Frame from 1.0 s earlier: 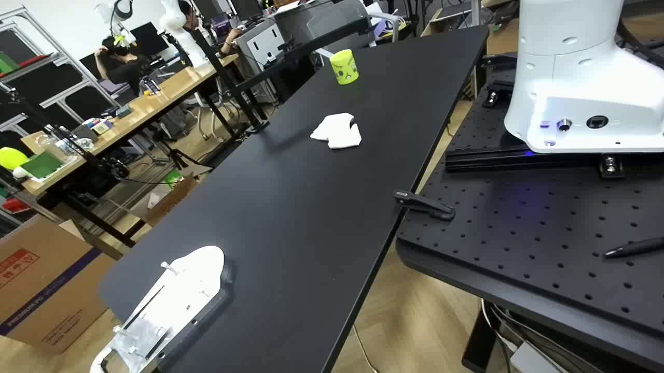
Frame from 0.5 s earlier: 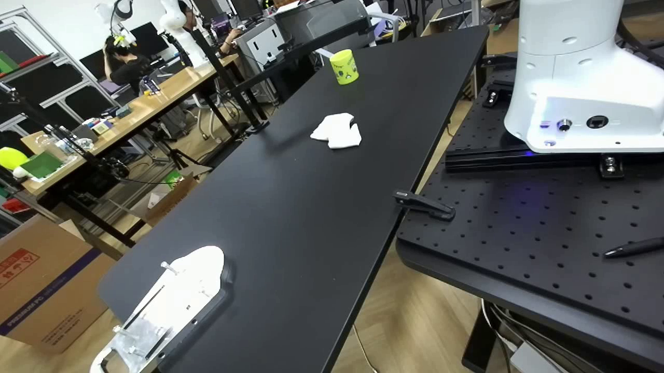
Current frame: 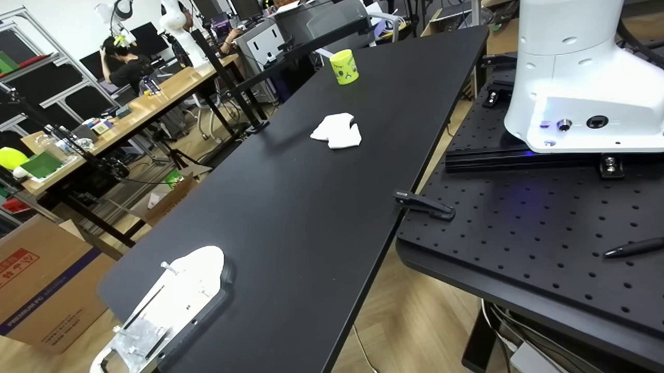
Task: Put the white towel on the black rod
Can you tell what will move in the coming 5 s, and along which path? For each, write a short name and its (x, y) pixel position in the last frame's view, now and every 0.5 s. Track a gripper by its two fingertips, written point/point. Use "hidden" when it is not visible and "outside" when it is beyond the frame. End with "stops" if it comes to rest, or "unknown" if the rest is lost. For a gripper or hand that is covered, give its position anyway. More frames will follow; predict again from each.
white towel: (337, 131) (337, 131) (337, 131) (337, 131) (337, 131) (337, 131) (337, 131) (337, 131) (337, 131) (334, 125) (330, 118)
robot gripper: outside outside (347, 44)/(377, 20) (344, 48)/(373, 26) (342, 80)/(367, 60) (341, 111)/(362, 90) (342, 121)/(358, 100) (343, 125)/(354, 104) (335, 130)/(344, 114) (329, 123)/(336, 112) (323, 112)/(328, 105)

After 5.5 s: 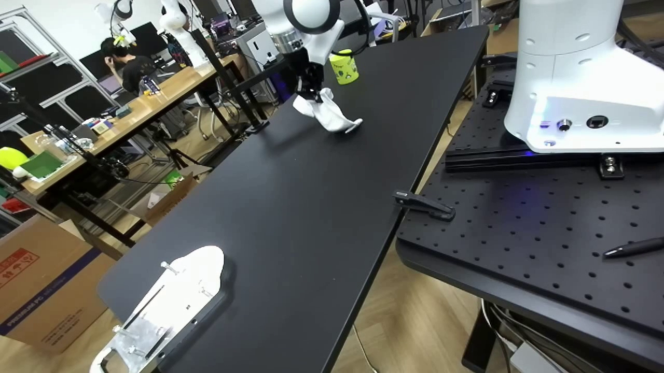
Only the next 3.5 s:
white towel: (326, 112) (325, 77) (325, 42) (328, 20) (331, 26) (331, 31) (333, 37) (335, 39)
robot gripper: (317, 102)/(321, 98) outside outside outside (328, 12)/(331, 9) (328, 22)/(331, 19) (330, 31)/(335, 24) (333, 33)/(339, 20)

